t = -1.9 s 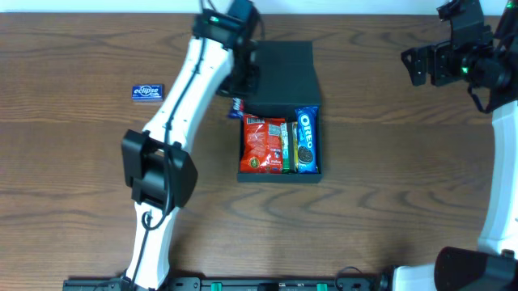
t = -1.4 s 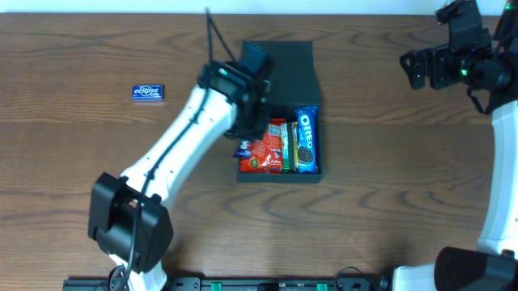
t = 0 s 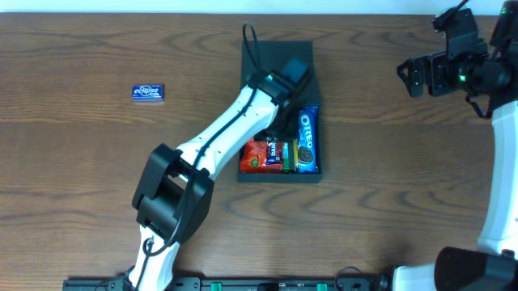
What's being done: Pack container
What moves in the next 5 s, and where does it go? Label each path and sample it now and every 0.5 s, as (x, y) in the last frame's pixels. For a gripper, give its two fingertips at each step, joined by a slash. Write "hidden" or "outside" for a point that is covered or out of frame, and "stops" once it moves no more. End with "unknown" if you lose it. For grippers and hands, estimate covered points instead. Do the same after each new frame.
blue Eclipse gum pack: (147, 92) hidden hidden hidden (147, 92) (147, 92) (147, 92) (172, 97) (209, 103) (246, 110) (261, 120)
robot's left gripper: (272, 134)/(287, 135) (203, 63)/(236, 60) (137, 84)/(164, 65) (153, 90)/(157, 63) (151, 100)/(149, 77) (151, 100)/(151, 83) (151, 97)/(151, 86) (151, 97)/(153, 86) (168, 71)/(177, 62) (248, 107)/(262, 106) (264, 122)/(277, 123)
robot's right gripper: (399, 69)/(442, 57) (399, 67)/(443, 54) (400, 63)/(445, 51) (398, 69)/(442, 60) (397, 71)/(441, 62) (397, 72)/(440, 63) (397, 73)/(440, 64) (397, 73)/(440, 64) (400, 63)/(444, 53) (405, 57)/(451, 47) (406, 56)/(452, 45)

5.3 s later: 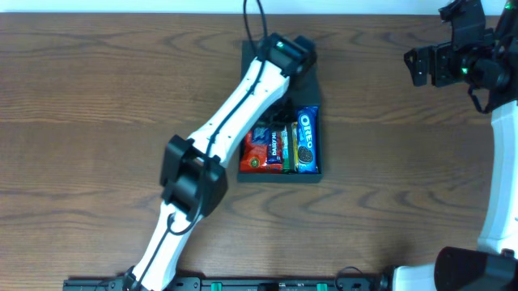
blue Eclipse gum pack: (262, 129) (252, 131) (256, 135) (250, 136) stops
dark green box with hinged lid: (279, 112) (279, 112) (279, 112) (279, 112) (279, 112) (279, 112) (279, 112) (278, 106) (277, 98) (276, 91) (278, 96)
robot's left gripper: (253, 130)/(266, 132) (248, 129)/(262, 131) (251, 135)/(269, 137) (256, 105)/(282, 106) (193, 49)/(193, 49) (220, 81)/(220, 81) (235, 82)/(236, 82) (242, 84)/(243, 84) (242, 73)/(242, 73) (244, 61)/(245, 61) (239, 54)/(239, 54)
robot's right gripper: (406, 56)/(452, 44) (405, 58)/(451, 46) (405, 59)/(450, 48) (397, 57)/(440, 46) (366, 69)/(366, 69) (326, 90)/(326, 90) (317, 94)/(317, 94) (308, 90)/(308, 90) (303, 81)/(303, 81) (309, 58)/(309, 58) (316, 66)/(316, 66)

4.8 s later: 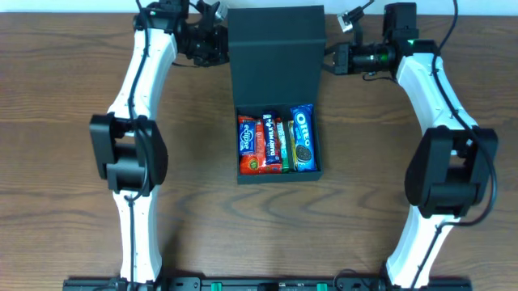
dark green box with hinged lid: (277, 93) (279, 102) (283, 109) (280, 138) stops
robot's left gripper: (242, 54)/(243, 54) (240, 68)/(240, 68) (243, 76)/(243, 77) (231, 62)/(231, 62) (216, 59)/(217, 59) (206, 61)/(207, 61) (200, 2)/(200, 2) (143, 130)/(144, 131) (128, 159)/(180, 173) (121, 182)/(172, 191) (132, 175)/(175, 176)
robot's right gripper: (313, 61)/(313, 61) (315, 76)/(315, 76) (322, 78)/(322, 78) (333, 68)/(333, 68) (343, 72)/(343, 72) (344, 51)/(344, 51) (330, 7)/(330, 7) (378, 102)/(379, 101) (348, 175)/(395, 146) (350, 200)/(394, 173) (350, 200)/(395, 173)

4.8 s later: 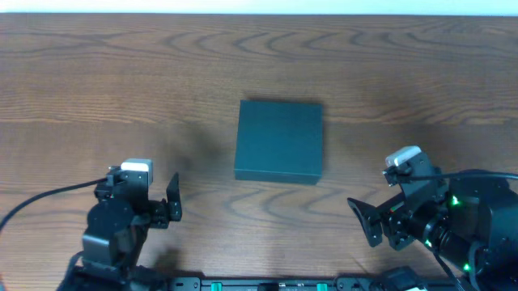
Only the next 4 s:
robot's left gripper: (130, 169)/(177, 173) (138, 182)/(179, 183) stops
robot's right gripper: (350, 200)/(394, 173) (350, 200)/(394, 173) (350, 200)/(394, 173) (350, 200)/(394, 173) (350, 200)/(395, 173) (360, 187)/(408, 164) (346, 208)/(387, 190) (342, 214)/(380, 197) (340, 216)/(377, 200)

